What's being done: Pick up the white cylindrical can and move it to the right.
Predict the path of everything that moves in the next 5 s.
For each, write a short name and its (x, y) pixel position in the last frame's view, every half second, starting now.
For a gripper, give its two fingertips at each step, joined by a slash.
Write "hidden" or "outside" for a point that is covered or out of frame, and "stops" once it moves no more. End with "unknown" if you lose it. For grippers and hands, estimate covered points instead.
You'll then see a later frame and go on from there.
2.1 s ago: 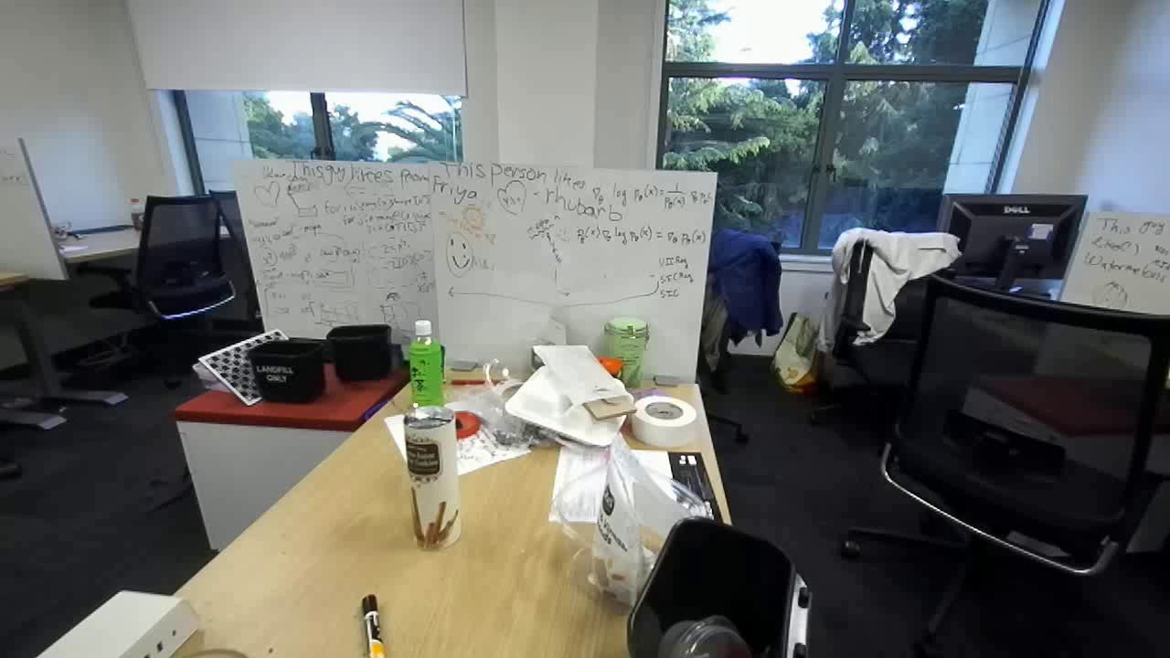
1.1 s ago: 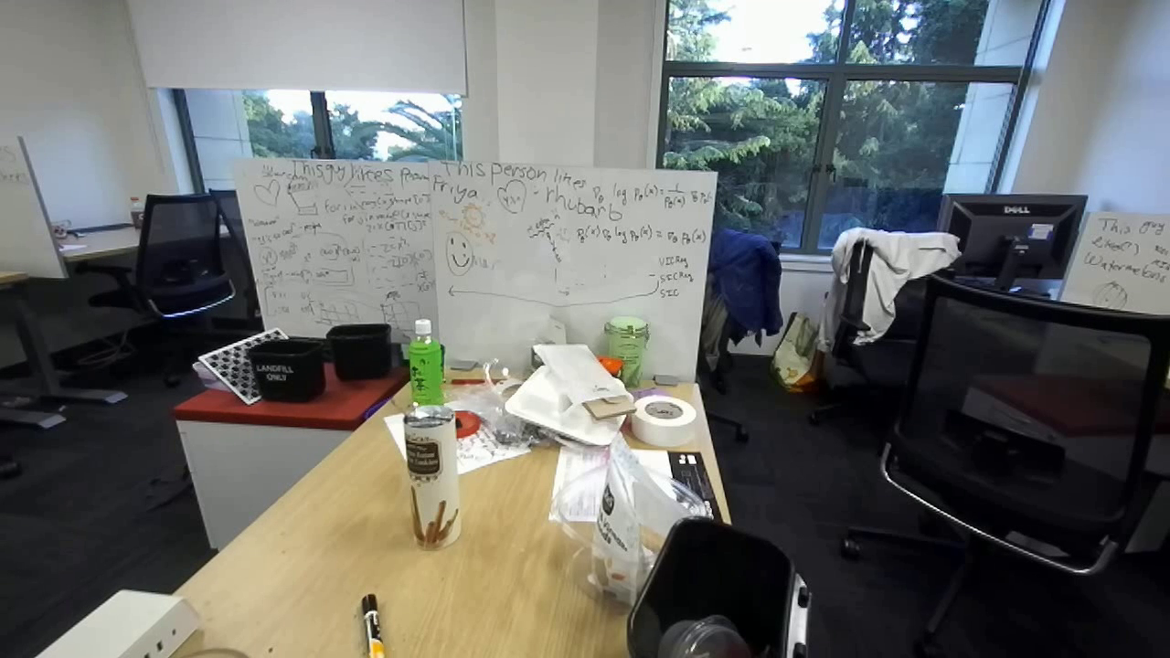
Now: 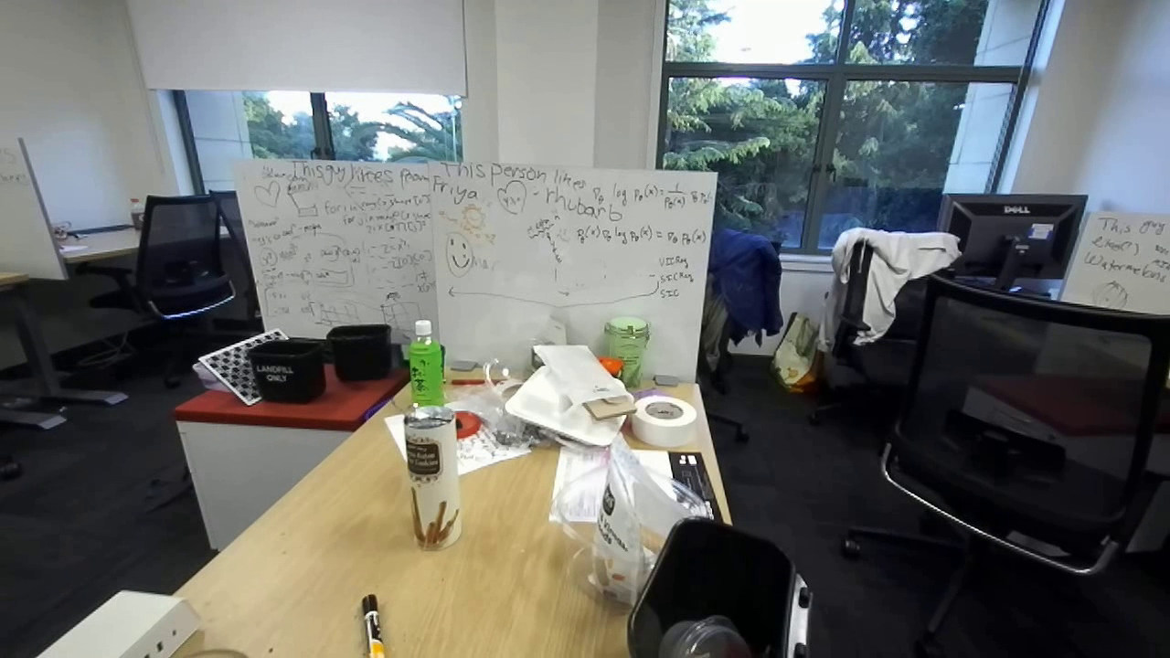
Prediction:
gripper: outside outside (126, 332)/(168, 301) (214, 340)/(255, 307) (212, 338)/(254, 305) (273, 362)/(313, 327) (359, 403)/(398, 365) (365, 423)/(407, 386) (364, 440)/(407, 403) (388, 452)/(426, 416) (395, 466)/(431, 429)

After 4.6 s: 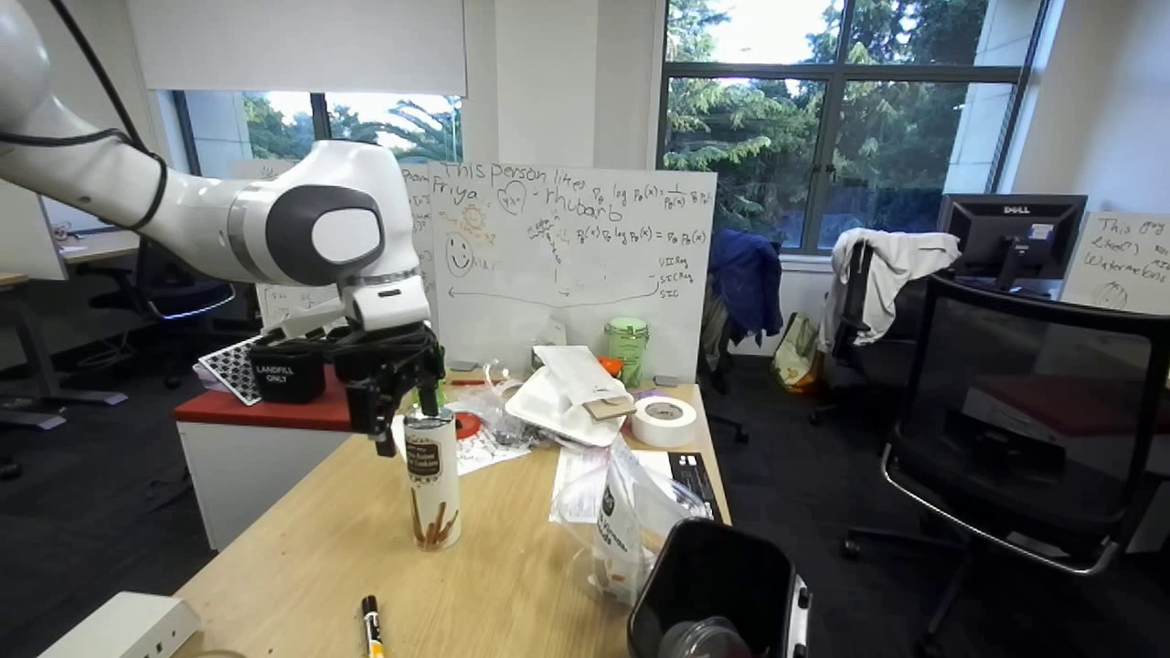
white cylindrical cookie can: (433, 479) (433, 479) (433, 479) (435, 479) (437, 477) (435, 468) (414, 423) (341, 452) (270, 490) (235, 515) (89, 591)
gripper: (393, 453)/(430, 416) (394, 470)/(431, 434) (392, 471)/(430, 437) (408, 457)/(428, 440) (421, 451)/(422, 450) (420, 441)/(421, 440) (405, 379)/(406, 378) (337, 387)/(338, 386) (262, 425)/(264, 424) (244, 448)/(246, 447) (60, 516)/(63, 514)

